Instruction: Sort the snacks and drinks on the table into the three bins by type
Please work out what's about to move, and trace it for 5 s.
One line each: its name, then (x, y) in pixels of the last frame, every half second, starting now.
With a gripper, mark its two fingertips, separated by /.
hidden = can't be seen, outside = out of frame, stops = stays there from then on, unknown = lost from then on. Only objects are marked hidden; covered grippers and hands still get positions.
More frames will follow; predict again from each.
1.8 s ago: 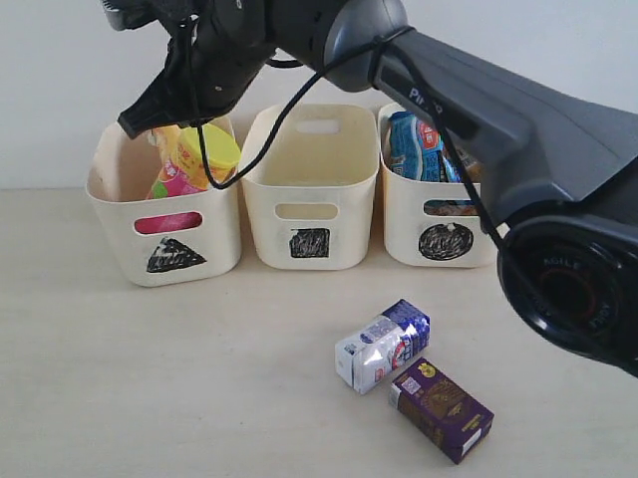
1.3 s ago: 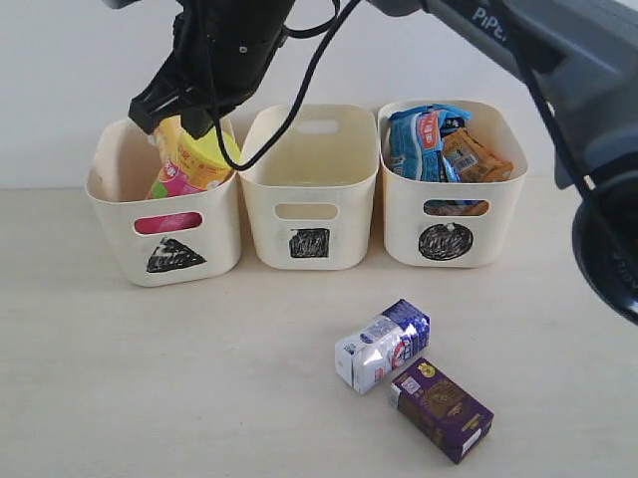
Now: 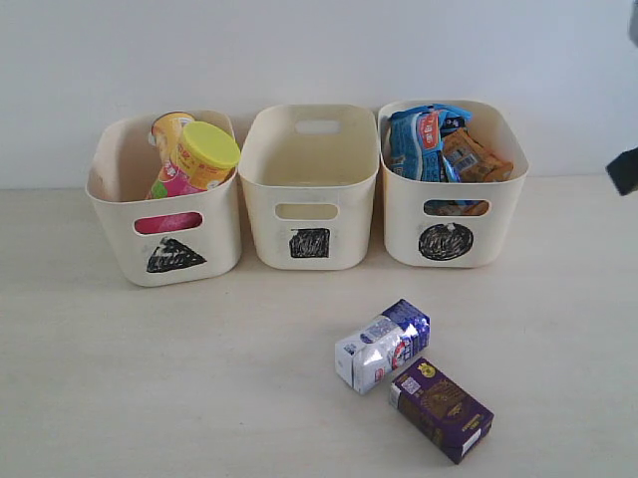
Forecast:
robot's left gripper: outside outside outside outside outside outside outside outside outside outside (143, 217)/(147, 220)

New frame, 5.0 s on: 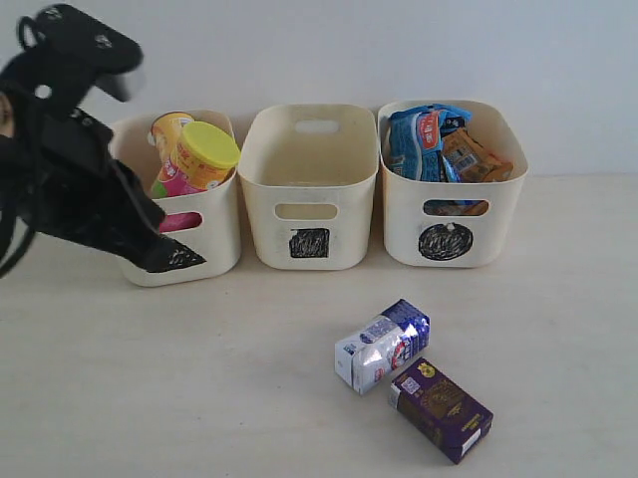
blue and white milk carton: (383, 346) (383, 346) (383, 346) (383, 346) (381, 345) (379, 293) (337, 162) (314, 154) (311, 217) (311, 217) hidden
robot's left gripper: (143, 217)/(147, 220) (282, 285)/(310, 314) (348, 291)/(392, 335) (366, 311)/(408, 352) (361, 328)/(399, 368) (360, 336)/(384, 365) (317, 107)/(350, 124) (303, 131)/(335, 145) (295, 124)/(339, 144) (260, 114)/(263, 116) (341, 233)/(341, 238)

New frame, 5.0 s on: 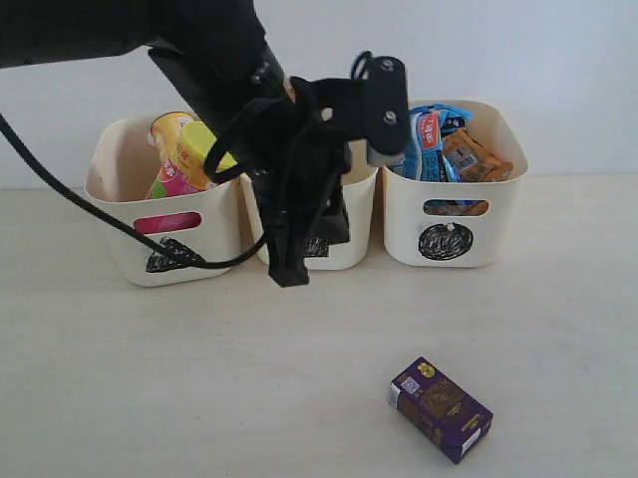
purple drink carton: (441, 409) (441, 409) (441, 409) (441, 409) (426, 340) (401, 225) (377, 110) (331, 104) (325, 162) (328, 188) (328, 189)
robot's left gripper: (341, 233)/(341, 238) (417, 350)/(415, 354) (456, 387)/(446, 400) (483, 369)/(430, 443) (473, 393)/(431, 458) (449, 346)/(434, 382) (377, 100)/(392, 134) (317, 92)/(339, 116) (308, 100)/(346, 138) (258, 149)/(261, 152) (113, 191)/(116, 193)

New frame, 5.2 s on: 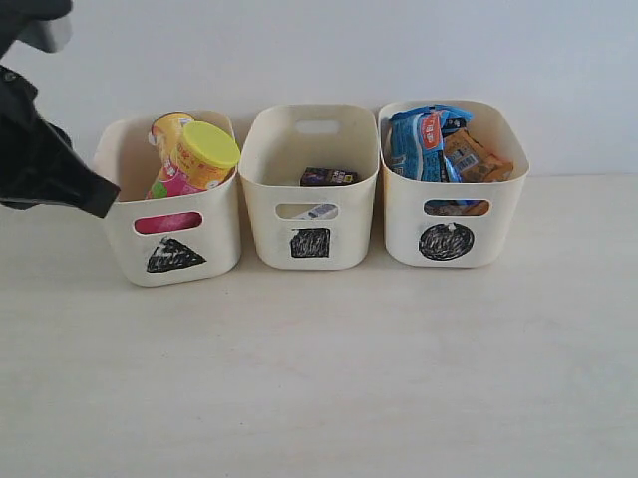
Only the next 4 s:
robot's left gripper: (72, 188)/(77, 190) (23, 188)/(28, 189) outside outside outside outside outside stops

